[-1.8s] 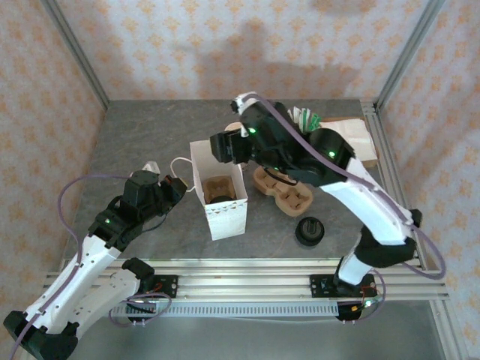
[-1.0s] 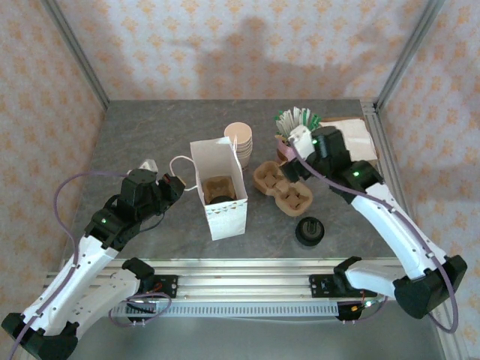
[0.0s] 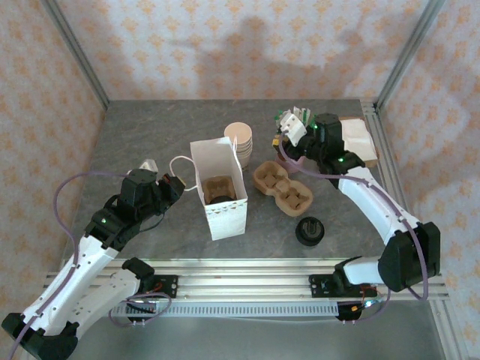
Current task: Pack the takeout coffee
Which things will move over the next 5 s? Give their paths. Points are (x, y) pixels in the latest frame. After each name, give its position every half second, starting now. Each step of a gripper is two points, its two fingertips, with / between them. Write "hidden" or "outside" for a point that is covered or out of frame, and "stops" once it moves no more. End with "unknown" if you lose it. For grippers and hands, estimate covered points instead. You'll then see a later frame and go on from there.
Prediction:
brown sugar packet: (283, 140) (296, 122) (309, 103) hidden hidden hidden (209, 196) stops
robot's right gripper: (275, 140)/(285, 128) (281, 126)/(281, 126) (309, 92)/(309, 92) (249, 119)/(249, 119) (200, 149)/(200, 149) (205, 154)/(205, 154) (197, 150)/(209, 143) (209, 127)/(222, 121) (299, 94)/(312, 94) (358, 118)/(366, 123) (343, 125)/(350, 129)

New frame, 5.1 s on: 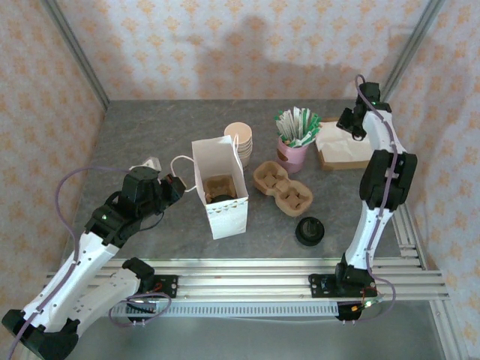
white paper napkin: (346, 140) (346, 140) (346, 140) (345, 140) (347, 135) (347, 129) (344, 128) stops
robot's right gripper: (342, 126)/(350, 130) (341, 138)/(349, 141) (343, 138)/(348, 140) (344, 140)/(345, 141) (346, 137)/(346, 137) (362, 103)/(362, 103) (358, 109)/(358, 109) (336, 131)/(346, 137) (333, 127)/(350, 133) (336, 132)/(343, 135) (340, 133)/(340, 133)

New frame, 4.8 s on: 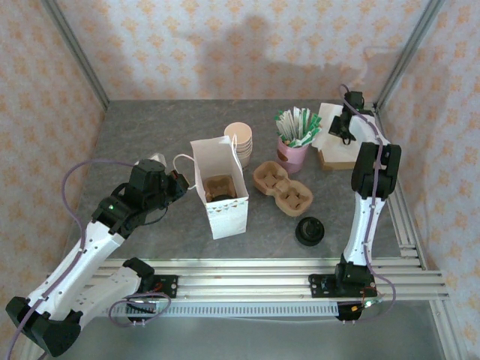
white paper napkin: (340, 132) (345, 128) (329, 121) (297, 110) (266, 100) (222, 136) (203, 156) (205, 166) (212, 173) (217, 177) (222, 180)
robot's right gripper: (340, 133)/(340, 133) (348, 119)/(348, 119) (368, 93)/(368, 93) (371, 71)/(371, 71) (279, 74)/(279, 74) (202, 88)/(202, 88) (184, 117)/(184, 117) (199, 134)/(199, 134) (221, 152)/(222, 152) (216, 154)/(228, 145) (205, 150)/(225, 139)

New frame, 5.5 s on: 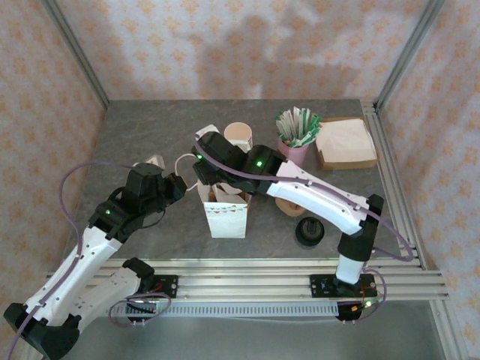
patterned paper bag: (225, 188) (225, 188) (226, 188) (227, 188) (227, 188) (226, 188) (226, 188) (226, 187) (264, 212) (251, 201) (249, 188)
white paper napkin: (227, 182) (228, 181) (228, 181) (228, 183) (228, 184) (228, 184) (227, 184) (224, 183) (257, 209) (247, 188) (244, 178)
robot's left gripper: (184, 182)/(184, 182) (184, 182)/(184, 182) (183, 180)/(183, 180) (183, 179)/(183, 179) (183, 179)/(183, 179) (183, 179)/(183, 179) (183, 179)/(183, 179) (173, 173)/(189, 165) (149, 138)/(177, 133) (175, 147)/(201, 142) (169, 152)/(197, 150)
robot's right gripper: (202, 166)/(220, 156) (212, 138)/(228, 132) (193, 167)/(203, 161) (209, 191)/(219, 186) (217, 181)/(232, 174) (218, 179)/(218, 179) (223, 160)/(223, 160) (205, 158)/(229, 147) (232, 134)/(268, 122) (228, 145)/(258, 138) (215, 136)/(246, 130)

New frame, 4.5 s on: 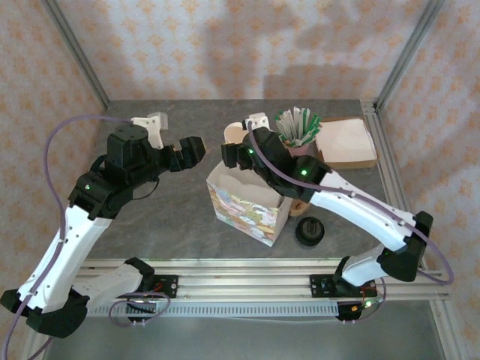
patterned paper bag: (251, 201) (249, 188) (246, 182) (243, 184) (240, 186) (234, 188) (224, 191) (221, 192) (219, 191) (216, 187) (214, 183)
white paper napkin: (247, 188) (244, 178) (241, 174) (238, 179) (234, 184) (229, 188) (219, 190) (215, 192) (213, 191) (211, 187) (209, 183)
coffee cup with black lid: hidden hidden (265, 194) (260, 194) (256, 194) (252, 197) (243, 202) (238, 203) (236, 201) (234, 198) (232, 194)
robot's left gripper: (175, 147)/(201, 142) (169, 152)/(197, 149) (172, 147)/(201, 144) (182, 148)/(206, 148) (190, 159)/(209, 162) (201, 160)/(201, 160) (187, 164)/(187, 164) (186, 165)/(186, 165) (182, 162)/(182, 162) (179, 160)/(179, 160) (176, 158)/(176, 158)
robot's right gripper: (228, 145)/(258, 138) (215, 136)/(246, 130) (220, 137)/(249, 132) (218, 142)/(246, 139) (219, 140)/(246, 137) (215, 143)/(242, 141) (195, 152)/(223, 152) (192, 138)/(217, 156) (193, 130)/(216, 157) (177, 139)/(200, 166) (169, 144)/(190, 168)

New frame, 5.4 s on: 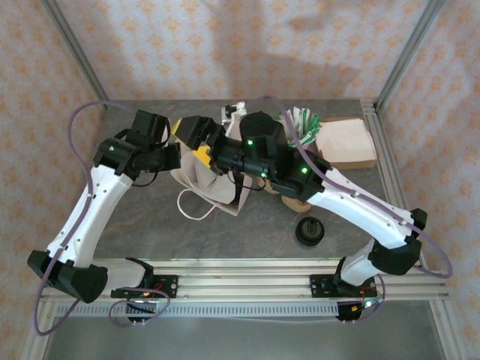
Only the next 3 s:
patterned paper bag: (215, 175) (218, 172) (215, 166) stops
white paper napkin: (209, 176) (214, 169) (216, 161) stops
coffee cup with black lid: (232, 187) (238, 178) hidden hidden hidden hidden hidden
robot's left gripper: (175, 158)/(175, 158) (180, 160)/(180, 160) (169, 162)/(181, 156) (120, 143)/(153, 133) (109, 181)/(135, 166) (130, 179)/(155, 170) (141, 171)/(167, 166)
robot's right gripper: (174, 131)/(193, 150) (288, 101)/(316, 117) (312, 126)/(344, 140) (341, 141)/(371, 157) (348, 169)/(373, 185) (333, 171)/(358, 180) (328, 163)/(354, 172)

